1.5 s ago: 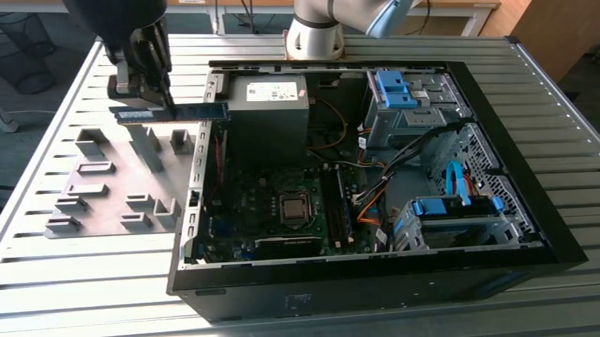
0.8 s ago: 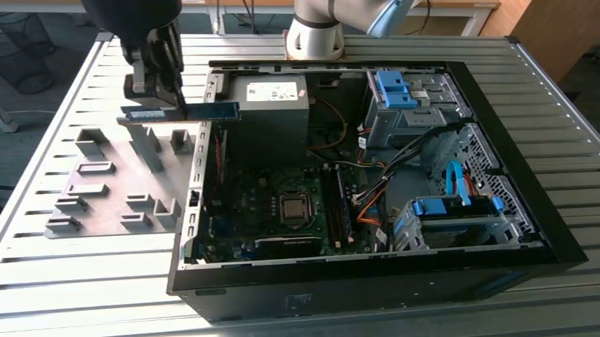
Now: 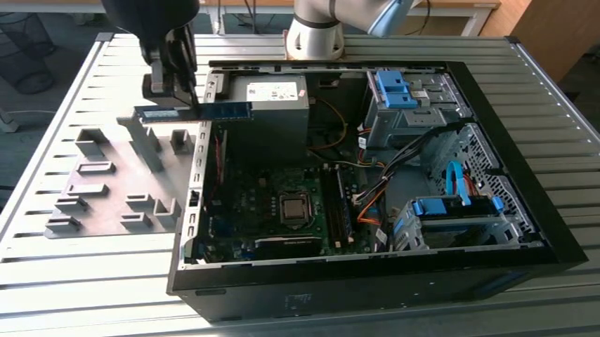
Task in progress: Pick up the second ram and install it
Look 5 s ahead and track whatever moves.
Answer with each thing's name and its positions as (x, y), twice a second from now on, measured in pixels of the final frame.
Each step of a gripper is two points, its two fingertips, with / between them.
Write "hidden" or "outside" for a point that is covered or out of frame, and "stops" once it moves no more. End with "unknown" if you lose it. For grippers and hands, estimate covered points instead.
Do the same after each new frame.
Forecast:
blue RAM stick: (194, 112) (203, 112) (211, 112) (221, 111) (232, 111) (246, 111) (260, 110) (273, 110) (286, 110) (299, 110) (303, 110)
gripper: (193, 119)/(193, 121) (201, 119)/(200, 121) (209, 118)/(208, 121) (218, 118)/(218, 121) (229, 118)/(229, 120) (242, 118)/(242, 120) (256, 117)/(256, 120) (269, 117)/(269, 120) (282, 117)/(282, 119) (295, 117)/(295, 119) (299, 117)/(299, 119)

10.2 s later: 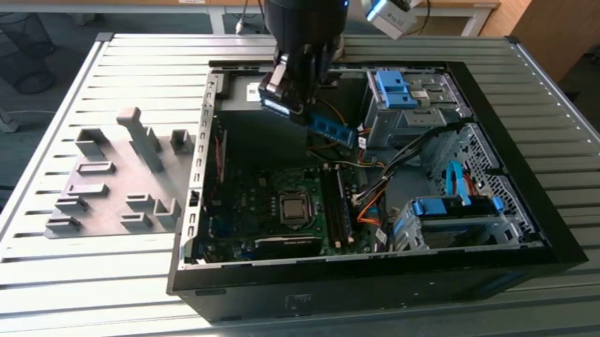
gripper: (301, 123)/(299, 125) (301, 124)/(299, 126) (301, 125)/(299, 126) (301, 126)/(299, 127) (301, 127)/(298, 128) (301, 128)/(298, 129) (302, 128)/(299, 130) (302, 130)/(300, 131) (302, 132)/(300, 133) (303, 133)/(300, 134) (310, 131)/(308, 132)

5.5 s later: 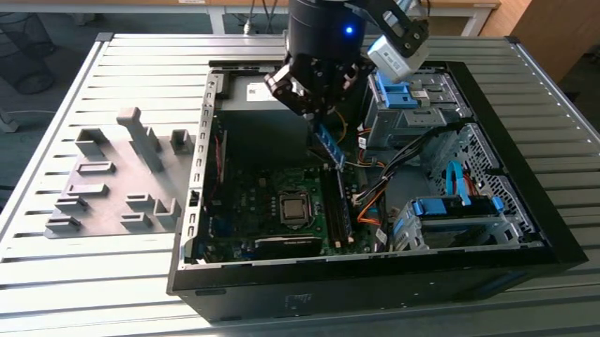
blue RAM stick: (318, 124) (321, 123) (325, 123) (327, 123) (327, 125) (327, 127) (326, 128) (326, 130) (326, 134) (326, 138) (326, 141)
gripper: (317, 130)/(314, 131) (324, 129)/(321, 130) (326, 128)/(324, 129) (326, 129)/(323, 130) (326, 130)/(323, 131) (326, 131)/(323, 131) (326, 132)/(323, 132) (328, 135)/(325, 135) (328, 139)/(325, 139) (328, 142)/(325, 142) (327, 146)/(324, 146)

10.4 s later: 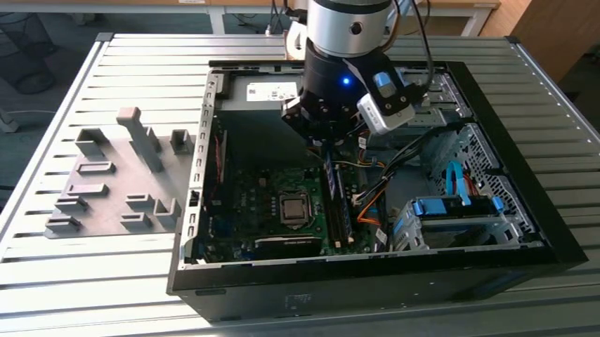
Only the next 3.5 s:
blue RAM stick: (326, 152) (326, 155) (326, 158) (326, 159) (326, 159) (326, 161) (326, 164) (326, 167)
gripper: (327, 156)/(324, 156) (326, 159)/(323, 160) (326, 162)/(323, 162) (326, 163)/(323, 163) (326, 163)/(323, 163) (326, 163)/(323, 164) (325, 166)/(322, 166) (325, 169)/(322, 169)

